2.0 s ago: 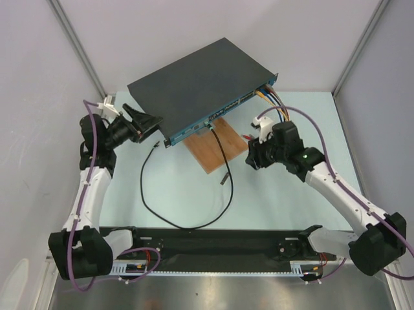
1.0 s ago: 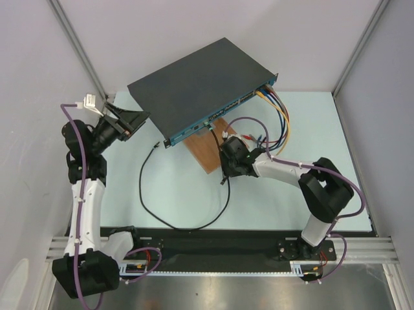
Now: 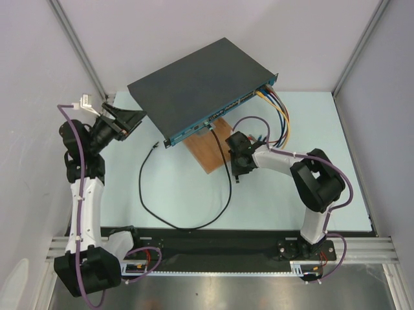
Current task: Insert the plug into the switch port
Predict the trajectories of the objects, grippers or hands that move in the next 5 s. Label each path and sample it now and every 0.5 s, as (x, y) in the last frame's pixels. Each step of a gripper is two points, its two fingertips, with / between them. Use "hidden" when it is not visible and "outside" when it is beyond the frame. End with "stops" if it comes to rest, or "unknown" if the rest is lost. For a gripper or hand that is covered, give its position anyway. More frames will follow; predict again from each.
small silver plug module: (237, 177) (240, 168) (242, 142) (239, 123) (232, 121) (229, 120) (221, 121) (209, 136) (215, 152) (215, 146) (215, 145)
robot's left gripper: (140, 120)/(145, 111) (137, 116)/(143, 108) (137, 123)/(146, 121) (183, 131)/(196, 143) (222, 123)/(236, 139) (227, 126)/(231, 130) (218, 125)/(218, 125) (206, 140)/(206, 140) stops
robot's right gripper: (235, 174)/(238, 174) (240, 166)/(240, 166) (242, 137)/(243, 137) (239, 118)/(239, 118) (232, 117)/(232, 117) (230, 120)/(230, 120) (232, 126)/(243, 120) (247, 141)/(257, 131) (235, 153)/(242, 142) (220, 158)/(227, 144) (220, 151)/(228, 138)

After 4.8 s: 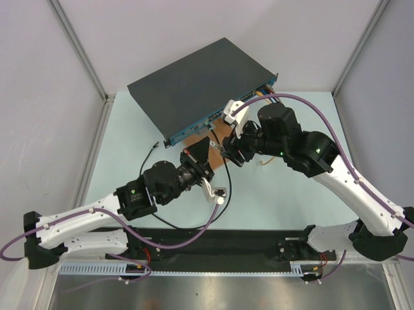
small silver plug module: (215, 145) (215, 145) (217, 144) (247, 124) (243, 124) (238, 121) (234, 117) (230, 115) stops
robot's left gripper: (208, 139)/(208, 139) (208, 140)/(208, 140) (209, 137)/(208, 143) (167, 97)/(186, 121) (139, 130)/(153, 124) (149, 127)/(153, 119) (156, 123)/(157, 116) stops
robot's right gripper: (221, 153)/(229, 139) (219, 150)/(223, 142) (220, 146)/(221, 146) (254, 132)/(255, 131) (253, 132)/(253, 132) (245, 128)/(245, 128) (239, 121)/(239, 120) (236, 123)/(236, 122) stops

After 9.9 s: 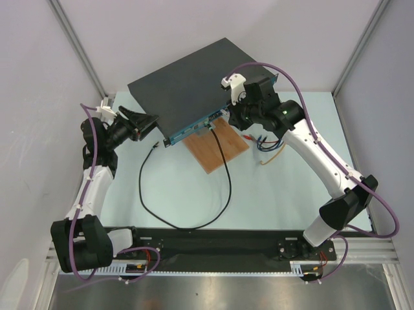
robot's right gripper: (232, 120)/(233, 120) (233, 120)/(234, 119) (231, 121)/(232, 121) (232, 120)/(233, 120) (233, 121)/(233, 120) (233, 120)/(233, 119) (231, 118)/(232, 117) (229, 118)/(230, 118) (227, 117)/(228, 117) (220, 114)/(229, 107) (231, 117)/(235, 114)

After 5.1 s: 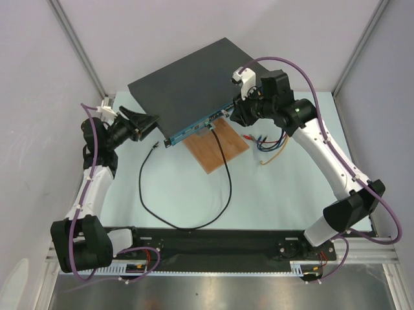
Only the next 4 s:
robot's left gripper: (158, 123)/(159, 116) (158, 123)/(159, 116) (158, 123)/(159, 116) (158, 123)/(159, 116) (157, 123)/(159, 116) (157, 122)/(159, 116) (157, 123)/(159, 117) (143, 125)/(148, 115) (113, 125)/(133, 122)
robot's right gripper: (231, 118)/(234, 115) (229, 116)/(230, 115) (225, 112)/(226, 111) (224, 112)/(225, 111) (223, 112)/(224, 111) (223, 111)/(223, 111) (228, 116)/(231, 114) (250, 118)/(262, 110) (269, 123)/(289, 115)

